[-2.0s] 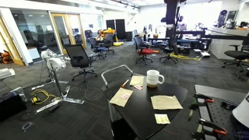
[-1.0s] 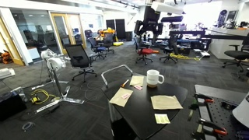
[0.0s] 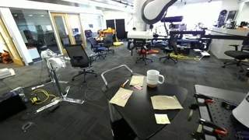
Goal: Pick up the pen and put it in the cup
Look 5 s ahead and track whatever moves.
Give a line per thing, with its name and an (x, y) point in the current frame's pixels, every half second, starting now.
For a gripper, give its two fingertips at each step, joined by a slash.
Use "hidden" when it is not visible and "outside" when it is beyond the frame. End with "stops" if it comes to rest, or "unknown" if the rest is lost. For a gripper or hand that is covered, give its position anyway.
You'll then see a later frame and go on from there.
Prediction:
gripper: (144, 56)/(132, 55) (143, 58)/(131, 56) (143, 60)/(131, 59) (138, 68)/(127, 67) (136, 72)/(125, 71) (136, 75)/(125, 74) (134, 78)/(124, 77) (133, 80)/(123, 79) (132, 81)/(122, 80) (129, 82)/(121, 80) (126, 83)/(122, 82)

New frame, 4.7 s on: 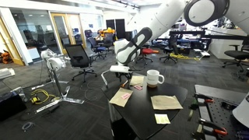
orange and white pen: (125, 83) (124, 83) (124, 83) (127, 72) (129, 62) (132, 60) (133, 61) (131, 57) (133, 52) (141, 48) (146, 47)
gripper: (129, 82)/(121, 81) (125, 83)/(123, 83) (126, 82)/(125, 82) (129, 71)/(127, 71) (131, 61)/(129, 62) (134, 58)/(133, 59) (134, 59)/(133, 59) (133, 54)/(132, 54) (135, 48)/(133, 48) (143, 43)/(142, 43) (147, 42)/(146, 42)

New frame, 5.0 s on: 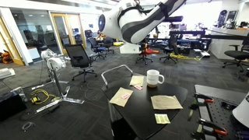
orange and white pen: (146, 47) (148, 51) (150, 52) (152, 54) (154, 56) (155, 58) (154, 61) (153, 65) (153, 67) (153, 69) hidden
gripper: (147, 42)/(146, 42) (148, 46)/(147, 46) (153, 48)/(152, 48) (153, 49)/(152, 49) (154, 50)/(153, 50) (155, 52)/(154, 53) (153, 57)/(152, 57) (152, 59)/(151, 59) (152, 60)/(150, 60) (151, 61)/(150, 61) (153, 62)/(152, 62)

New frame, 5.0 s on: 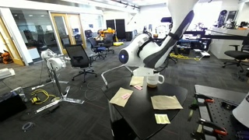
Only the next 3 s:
gripper: (153, 62)/(152, 62) (155, 63)/(153, 63) (155, 65)/(154, 65) (156, 67)/(154, 67) (158, 67)/(151, 68) (158, 67)/(147, 67) (156, 60)/(144, 61)

